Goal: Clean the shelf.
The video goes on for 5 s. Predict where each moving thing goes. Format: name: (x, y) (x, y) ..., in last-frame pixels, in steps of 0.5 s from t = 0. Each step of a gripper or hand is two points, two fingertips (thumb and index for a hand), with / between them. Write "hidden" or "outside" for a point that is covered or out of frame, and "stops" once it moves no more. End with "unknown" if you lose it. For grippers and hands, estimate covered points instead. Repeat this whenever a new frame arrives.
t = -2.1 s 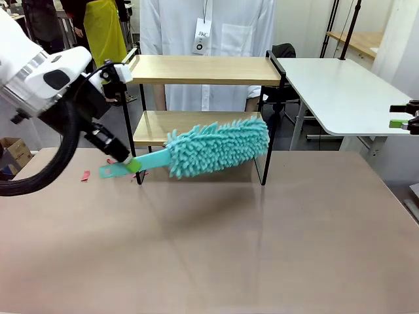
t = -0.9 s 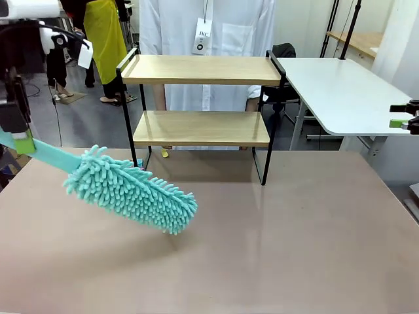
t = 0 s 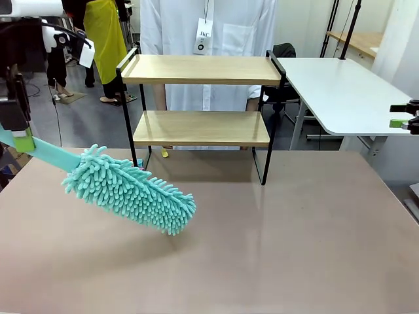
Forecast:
teal microfiber duster: (109, 182) (109, 182) (125, 175) (158, 169) (192, 163) (206, 161) (209, 162) (212, 161) (216, 161) stops
robot's left gripper: (26, 149)/(27, 146) (26, 149)/(27, 146) (46, 151)/(47, 147) (94, 174)/(94, 171) (122, 174)/(121, 171) (127, 177)/(128, 174) (128, 177)/(128, 173) (138, 171)/(138, 168) (139, 173)/(139, 170) stops
robot's right gripper: (390, 110)/(390, 123) (390, 110)/(390, 123) (380, 86)/(389, 98) (353, 78)/(376, 83) (314, 111)/(332, 113) (305, 113)/(318, 117) (302, 122)/(315, 126) (295, 117)/(307, 127) (296, 115)/(308, 126) (287, 124)/(298, 135) (278, 132)/(288, 143)

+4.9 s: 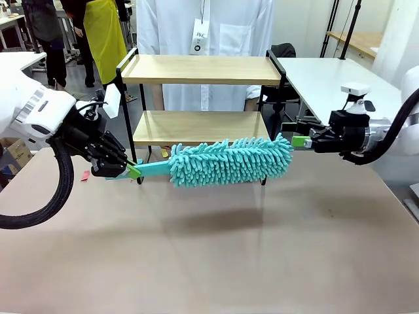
teal microfiber duster: (215, 164) (215, 164) (214, 164) (213, 165) (211, 166) (211, 166) (211, 166) (211, 166) (213, 162) (220, 141) (228, 120)
robot's left gripper: (138, 175)/(138, 171) (138, 175)/(138, 171) (138, 175)/(138, 172) (137, 175)/(137, 171) (136, 175)/(137, 171) (136, 175)/(136, 171) (136, 175)/(136, 171) (130, 179)/(131, 157) (102, 156)/(103, 137) (51, 143)/(57, 123) (52, 147)/(58, 127)
robot's right gripper: (281, 129)/(291, 140) (270, 140)/(279, 151) (257, 149)/(267, 161) (251, 155)/(261, 167) (248, 159)/(254, 167) (248, 162)/(251, 167) (249, 162)/(251, 165) (249, 163)/(251, 166) (249, 163)/(251, 166) (249, 164)/(251, 166) (256, 146)/(258, 149)

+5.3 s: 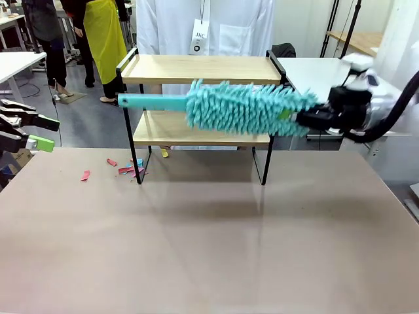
teal microfiber duster: (232, 108) (276, 44) (333, 19) (371, 35) (375, 74) (372, 101) (371, 111) stops
hand on the right: (239, 140)/(240, 148) (239, 140)/(240, 148) (239, 140)/(240, 148) (239, 140)/(240, 148) (239, 140)/(239, 148) (239, 140)/(239, 148) (239, 140)/(240, 148) (255, 137)/(253, 147) (318, 122)/(306, 138) (336, 103)/(321, 120) (350, 87)/(333, 106)
robot's right gripper: (275, 109)/(277, 111) (315, 38)/(316, 39) (375, 22)/(373, 23) (416, 44)/(412, 44) (407, 84)/(403, 84) (396, 118)/(392, 118) stops

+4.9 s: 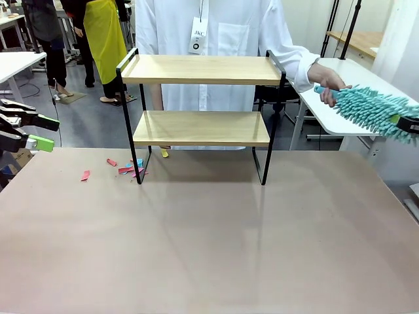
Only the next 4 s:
robot's right gripper: (396, 119)/(392, 118) (408, 121)/(387, 118) (412, 112)/(392, 109) outside outside stops

